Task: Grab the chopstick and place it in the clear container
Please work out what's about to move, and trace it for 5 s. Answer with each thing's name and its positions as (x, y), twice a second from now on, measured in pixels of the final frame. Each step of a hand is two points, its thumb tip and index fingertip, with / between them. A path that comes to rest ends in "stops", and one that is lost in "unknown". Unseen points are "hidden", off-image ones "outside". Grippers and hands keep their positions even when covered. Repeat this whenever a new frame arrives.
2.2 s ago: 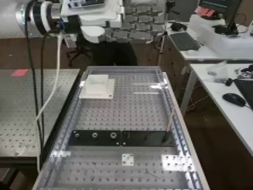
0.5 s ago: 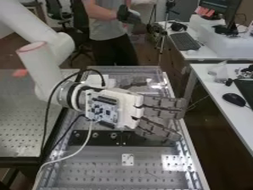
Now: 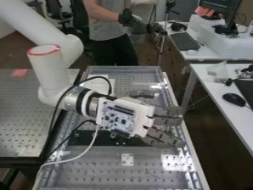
five-fingered robot hand: (154, 94)/(181, 110) (161, 100)/(189, 116) (165, 104)/(186, 113) (168, 109)/(182, 114) (168, 111)/(181, 114) (169, 110)/(182, 114) (170, 113)/(179, 115) (170, 115)/(176, 115) (171, 113)/(177, 112) (171, 112)/(177, 111) (168, 113)/(180, 115)
human hand in black glove on the left: (140, 21)/(146, 28) (141, 22)/(147, 29) (142, 23)/(147, 29) (142, 24)/(147, 30) stops

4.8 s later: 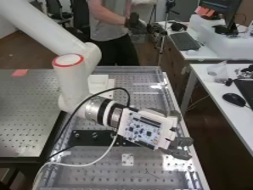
five-fingered robot hand: (170, 113)/(175, 113) (166, 113)/(186, 117) (167, 108)/(186, 110) (168, 108)/(184, 110) (169, 111)/(181, 113) (169, 113)/(178, 114) (169, 115)/(174, 115) (170, 114)/(180, 116) (169, 114)/(180, 115) (169, 114)/(179, 115) (170, 114)/(177, 113)

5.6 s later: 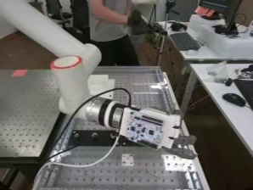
wooden chopstick: hidden hidden hidden hidden hidden hidden (147, 59) (145, 64) (144, 69) (143, 73) (142, 78)
five-fingered robot hand: (170, 113)/(176, 112) (169, 92)/(175, 91) (168, 70)/(174, 70) (164, 54)/(170, 54) (154, 45)/(159, 45) (145, 40)/(151, 39) (144, 45)/(149, 45) (145, 52)/(149, 53) (145, 58)/(149, 59) (145, 65)/(149, 66) (145, 73)/(149, 74)
human hand in black glove on the left: (144, 24)/(146, 29) (143, 16)/(146, 19) (142, 7)/(145, 9) (142, 1)/(145, 3) outside outside outside outside outside outside (134, 7)/(135, 11)
bare human hand on the right: outside outside outside (123, 17)/(124, 21) outside outside (128, 9)/(128, 13) (128, 10)/(129, 15) (128, 11)/(129, 16) stops

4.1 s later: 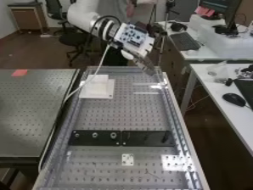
wooden chopstick: (144, 70) (143, 74) (142, 79) (143, 81) (144, 83) stops
five-fingered robot hand: (145, 59)/(149, 60) (145, 67)/(149, 68) (145, 74)/(149, 76) (146, 76)/(151, 78) (148, 79)/(153, 81) (149, 72)/(158, 74) (150, 57)/(163, 58) (151, 39)/(170, 37) (152, 22)/(176, 15) (159, 22)/(184, 16) (165, 22)/(192, 16)

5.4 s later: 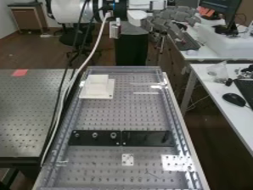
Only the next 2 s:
five-fingered robot hand: (170, 22)/(198, 17) (169, 22)/(197, 16) (167, 21)/(195, 15) stops
bare human hand on the right: (180, 40)/(185, 42) (180, 39)/(186, 40) (180, 38)/(186, 40) (179, 37)/(186, 39) (163, 41)/(168, 45)

